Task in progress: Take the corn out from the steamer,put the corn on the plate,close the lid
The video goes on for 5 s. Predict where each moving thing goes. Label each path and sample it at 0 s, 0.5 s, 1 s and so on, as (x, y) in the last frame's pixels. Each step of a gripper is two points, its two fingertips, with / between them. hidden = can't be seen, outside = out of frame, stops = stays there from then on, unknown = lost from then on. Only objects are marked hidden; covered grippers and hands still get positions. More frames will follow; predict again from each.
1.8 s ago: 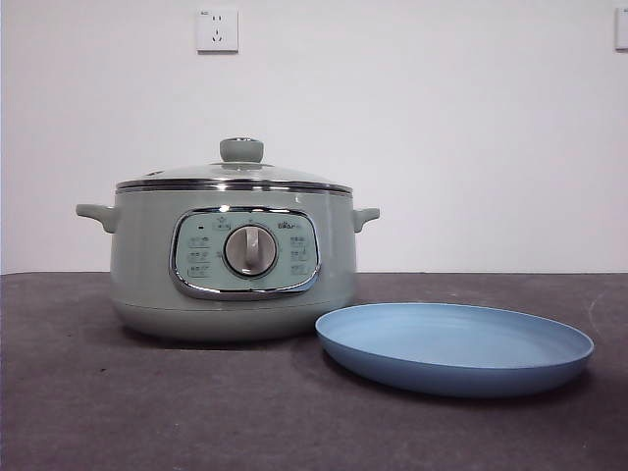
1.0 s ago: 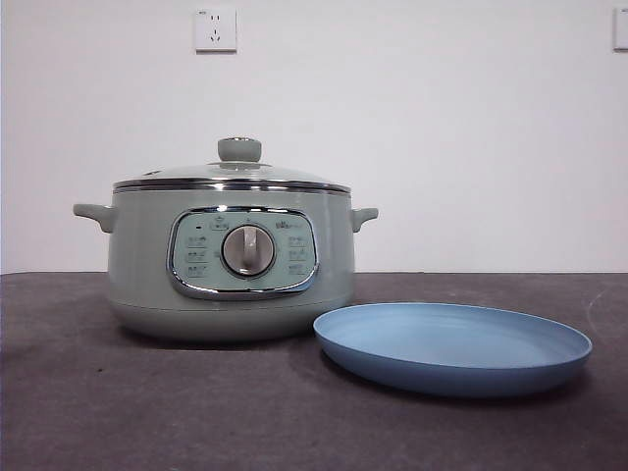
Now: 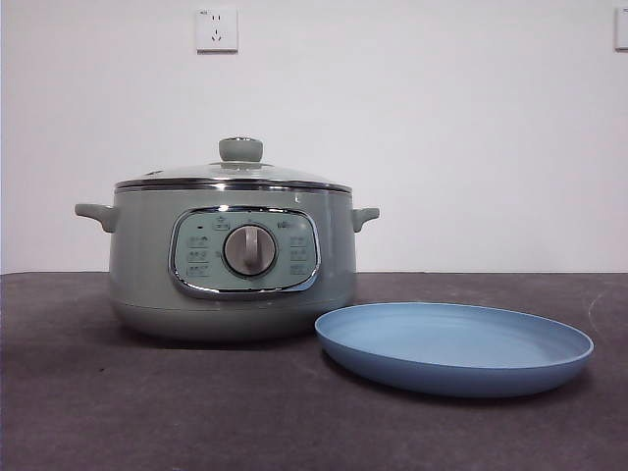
left gripper: outside outside outside outside outside (178, 61)/(232, 43) (219, 138)/(277, 124) (225, 164)/(281, 160) (232, 164)/(273, 163) (234, 163)/(271, 161) (229, 148)/(267, 147)

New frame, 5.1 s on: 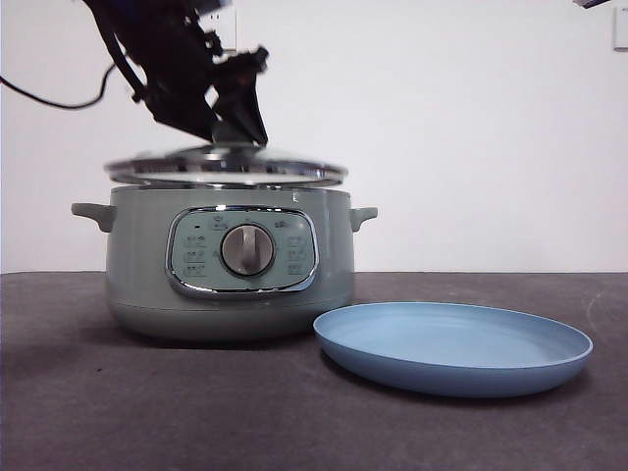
glass steamer lid with knob: (227, 159) (187, 84) (133, 22) hidden hidden hidden hidden hidden hidden hidden hidden
left gripper: (228, 145)/(266, 144) (185, 57)/(228, 52) outside outside outside outside outside outside outside outside outside
right gripper: outside outside (510, 0)/(548, 14) (431, 0)/(486, 34) (323, 15)/(392, 70) (238, 50)/(314, 103) (204, 162)/(280, 184) (199, 223)/(276, 230) (194, 257)/(271, 258) (218, 256)/(255, 253) (317, 62)/(361, 49)

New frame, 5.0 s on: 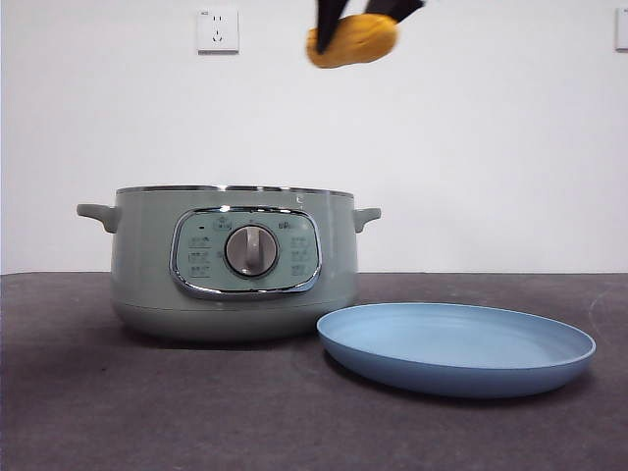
glass steamer lid with knob: hidden hidden hidden hidden (132, 10) (177, 51) (225, 140) (230, 165) (236, 169) stops
yellow corn cob: (351, 41) (409, 139) (462, 277) (477, 327) stops
left gripper: outside outside outside outside outside (179, 29)/(225, 24) (222, 125)/(261, 121) (230, 156)/(268, 154) (237, 161)/(274, 158) (234, 162)/(271, 161) (228, 163)/(275, 162)
right gripper: (321, 54)/(365, 41) (373, 153)/(413, 138) (419, 281)/(460, 269) (431, 331)/(472, 321) (417, 263)/(489, 271) (470, 88)/(563, 129) outside outside outside outside outside

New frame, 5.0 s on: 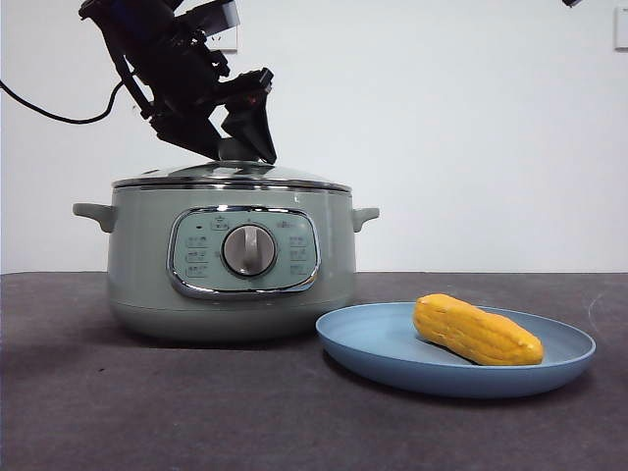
left gripper: (228, 163)/(275, 162) (177, 78)/(234, 49) (85, 5)/(138, 0) outside outside outside outside outside outside outside outside

